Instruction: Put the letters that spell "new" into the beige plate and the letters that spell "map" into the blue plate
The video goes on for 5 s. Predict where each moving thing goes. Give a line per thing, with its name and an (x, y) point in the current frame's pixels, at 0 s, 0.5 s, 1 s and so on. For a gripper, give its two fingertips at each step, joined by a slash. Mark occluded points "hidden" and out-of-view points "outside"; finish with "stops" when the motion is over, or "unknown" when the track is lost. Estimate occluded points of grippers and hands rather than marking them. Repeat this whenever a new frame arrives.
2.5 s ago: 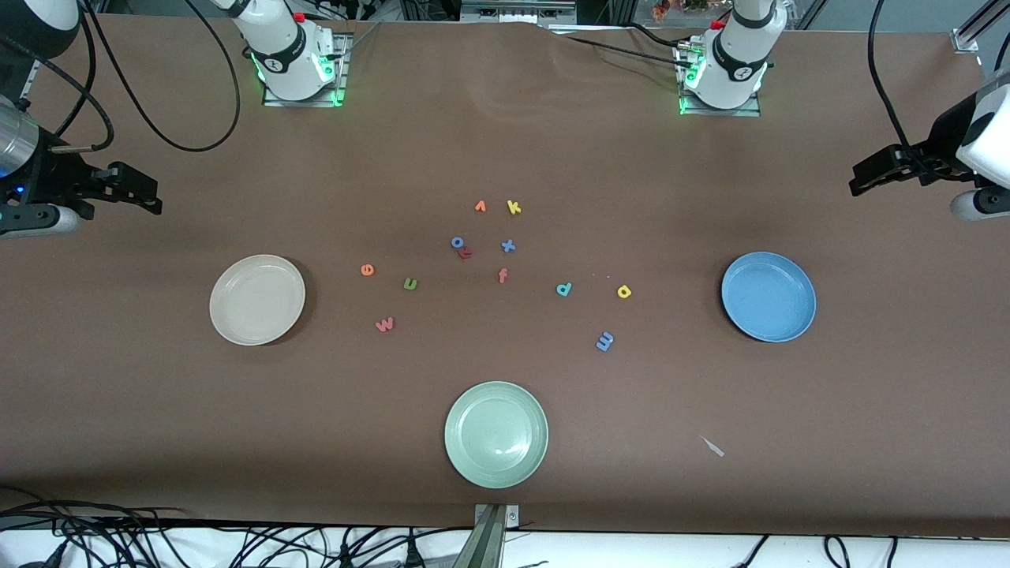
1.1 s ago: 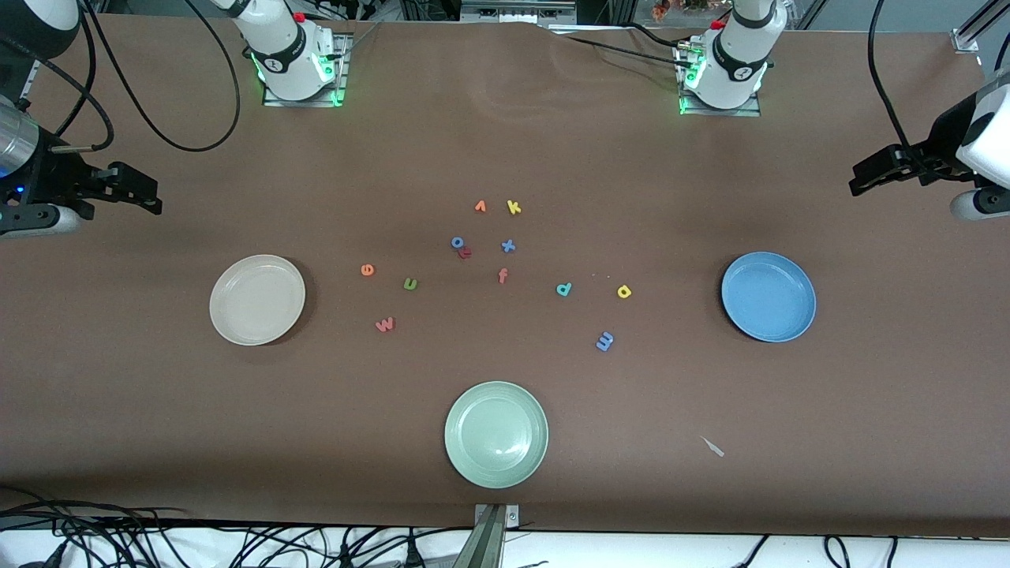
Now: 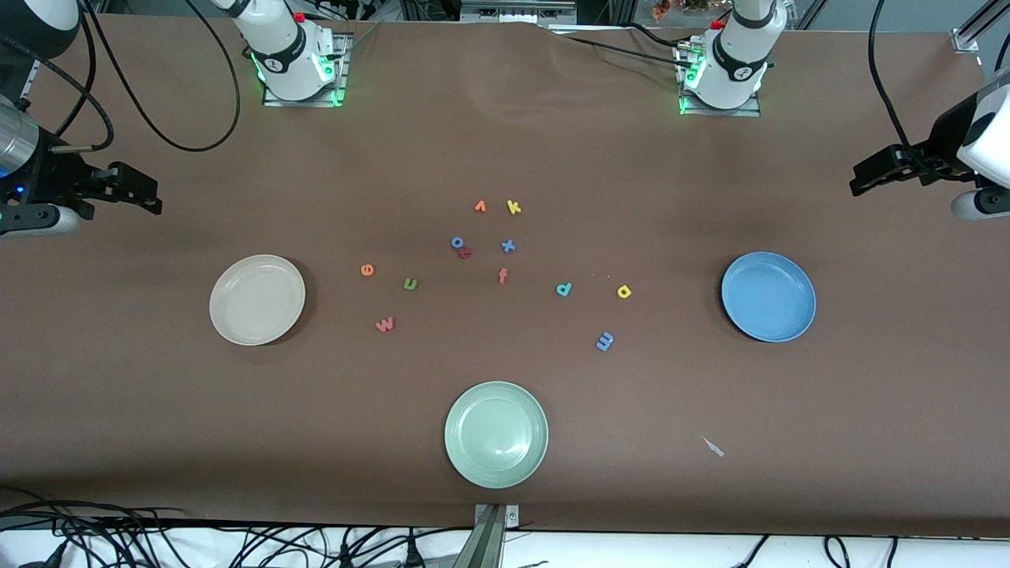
robot's left gripper: (855, 188)/(918, 178) (855, 188)/(918, 178) (858, 188)/(920, 178) (860, 188)/(922, 178) (854, 188)/(916, 178) (830, 186)/(891, 181) (741, 231)/(797, 232) (676, 239)/(727, 245) (643, 261)/(689, 269) (616, 282)/(658, 290) (600, 284)/(639, 292)
robot's right gripper: (96, 214)/(158, 209) (96, 214)/(158, 209) (96, 214)/(158, 209) (97, 214)/(159, 209) (99, 214)/(160, 209) (129, 221)/(188, 213) (182, 232)/(239, 219) (220, 254)/(273, 239) (290, 287)/(336, 270) (317, 302)/(361, 291) (327, 284)/(368, 275)

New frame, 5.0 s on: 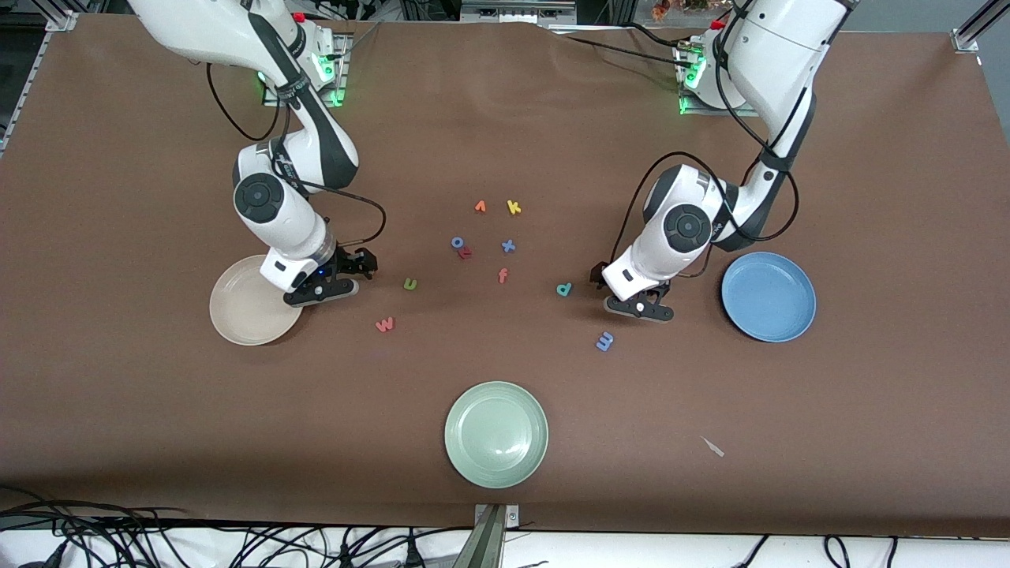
robot's left gripper: (600, 284)/(639, 293) (606, 284)/(643, 291) (613, 287)/(639, 292) (615, 289)/(632, 292) (619, 291)/(633, 294) (674, 294)/(689, 297) (741, 286)/(755, 290) (726, 282)/(759, 293) (629, 276)/(660, 293) (557, 271)/(587, 286) (555, 277)/(585, 290)
robot's right gripper: (327, 285)/(368, 276) (344, 270)/(384, 262) (346, 268)/(385, 260) (352, 269)/(378, 264) (355, 271)/(377, 267) (356, 272)/(376, 269) (359, 272)/(373, 270) (360, 273)/(372, 270) (327, 283)/(339, 281) (280, 296)/(293, 292) (262, 305)/(293, 295)

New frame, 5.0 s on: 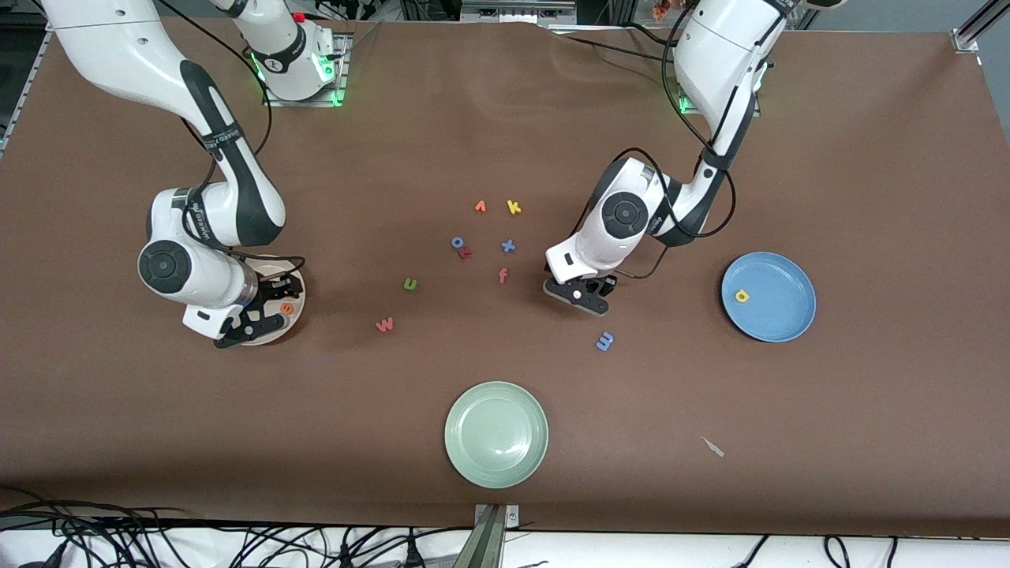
robot's left gripper: (555, 277)/(585, 290) (546, 278)/(573, 290) (555, 284)/(567, 290) (575, 297)/(586, 301) (707, 295)/(720, 299) (761, 279)/(774, 285) (761, 275)/(792, 290) (665, 277)/(696, 294) (594, 296)/(624, 314) (589, 318)/(618, 335) (590, 328)/(616, 343)
robot's right gripper: (261, 306)/(294, 295) (286, 312)/(328, 303) (336, 303)/(378, 304) (380, 293)/(419, 303) (385, 283)/(422, 295) (390, 280)/(426, 292) (398, 280)/(427, 289) (405, 283)/(420, 287) (402, 285)/(412, 288) (359, 296)/(370, 298) (305, 302)/(317, 301)

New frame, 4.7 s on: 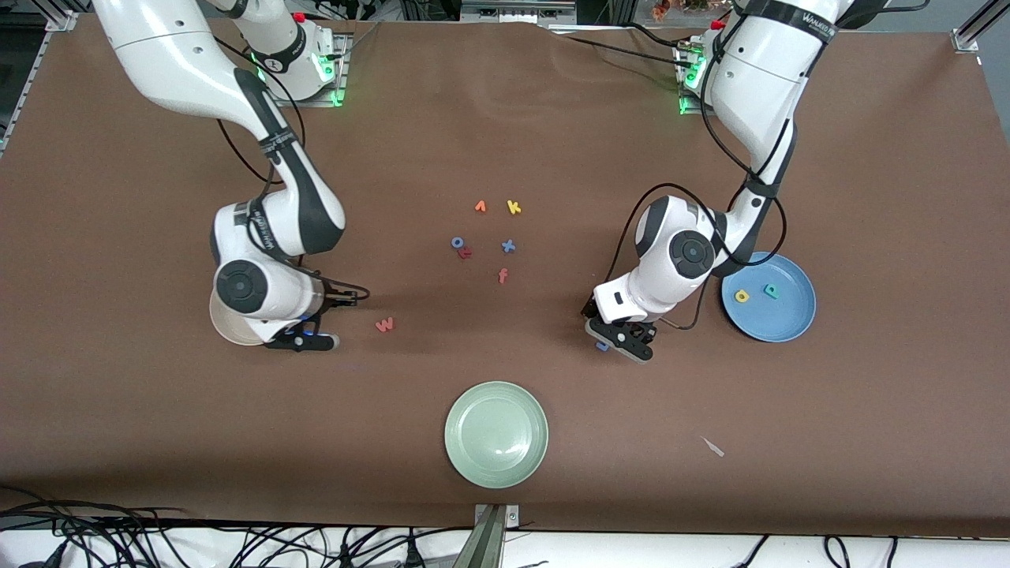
blue letter m: (604, 341) (619, 340) (634, 339) (650, 337) (688, 315) (727, 293) (762, 273) stops
robot's left gripper: (589, 324)/(617, 341) (592, 330)/(612, 342) (596, 335)/(606, 341) (646, 331)/(657, 337) (762, 286)/(773, 291) (760, 262)/(771, 266) (752, 257)/(783, 269) (770, 244)/(813, 262) (792, 205)/(843, 224) (853, 154)/(918, 164) (839, 153)/(906, 155)
robot's right gripper: (330, 300)/(342, 300) (286, 304)/(298, 302) (256, 301)/(268, 298) (255, 300)/(277, 293) (240, 300)/(284, 284) (246, 309)/(294, 300) (266, 317)/(314, 305) (288, 322)/(335, 322) (327, 316)/(363, 339) (357, 314)/(381, 346) (368, 308)/(389, 340)

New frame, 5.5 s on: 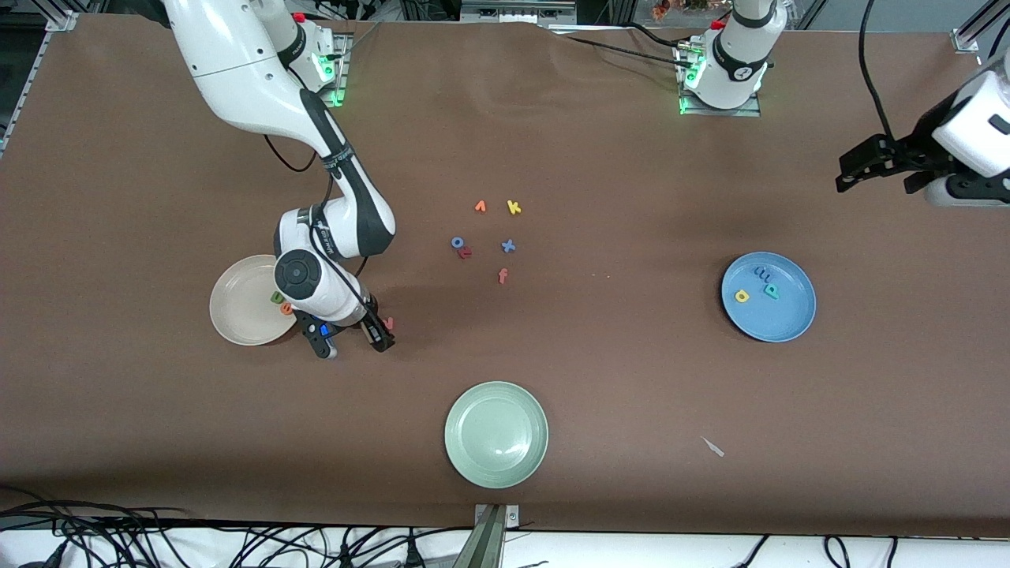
pink letter w: (385, 325) (385, 325) (385, 325) hidden hidden hidden hidden hidden (270, 282) stops
robot's right gripper: (370, 307)/(389, 338) (375, 310)/(390, 335) (381, 317)/(391, 334) (384, 321)/(389, 330) (379, 315)/(387, 324) (308, 304)/(320, 309) (268, 292)/(280, 293) (259, 290)/(273, 291) (249, 272)/(292, 275) (229, 244)/(278, 245) (192, 221)/(246, 218)

